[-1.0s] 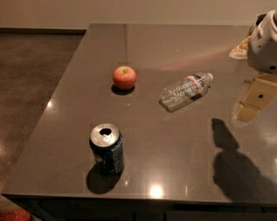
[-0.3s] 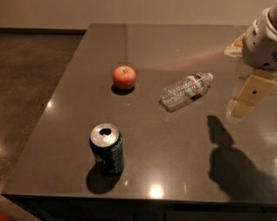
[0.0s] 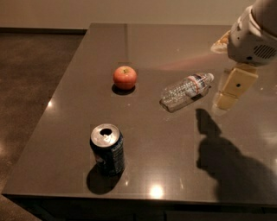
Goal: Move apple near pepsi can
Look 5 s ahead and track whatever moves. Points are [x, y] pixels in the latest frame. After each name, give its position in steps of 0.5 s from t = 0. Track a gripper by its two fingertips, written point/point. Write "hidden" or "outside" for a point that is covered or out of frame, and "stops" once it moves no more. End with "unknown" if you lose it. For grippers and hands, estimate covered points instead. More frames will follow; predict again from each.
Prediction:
red apple: [125, 78] [125, 78] [125, 78] [125, 78] [125, 78] [125, 78] [125, 78] [125, 82] [132, 86] [145, 99] [154, 115]
robot gripper: [217, 111]/[212, 50] [191, 102]/[189, 48] [167, 94]/[168, 48] [152, 91]/[154, 51] [133, 91]/[138, 54] [125, 94]/[130, 60] [121, 95]/[126, 65] [123, 94]/[125, 73] [132, 100]/[132, 77] [146, 114]/[142, 88] [158, 133]/[148, 102]

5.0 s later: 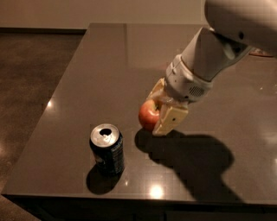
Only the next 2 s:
red apple: [154, 115] [149, 128] [145, 137] [145, 140] [147, 141]
robot gripper: [158, 133]/[148, 102] [154, 146]/[143, 113] [149, 155]/[137, 122] [150, 159]/[136, 125] [151, 159]/[138, 126]

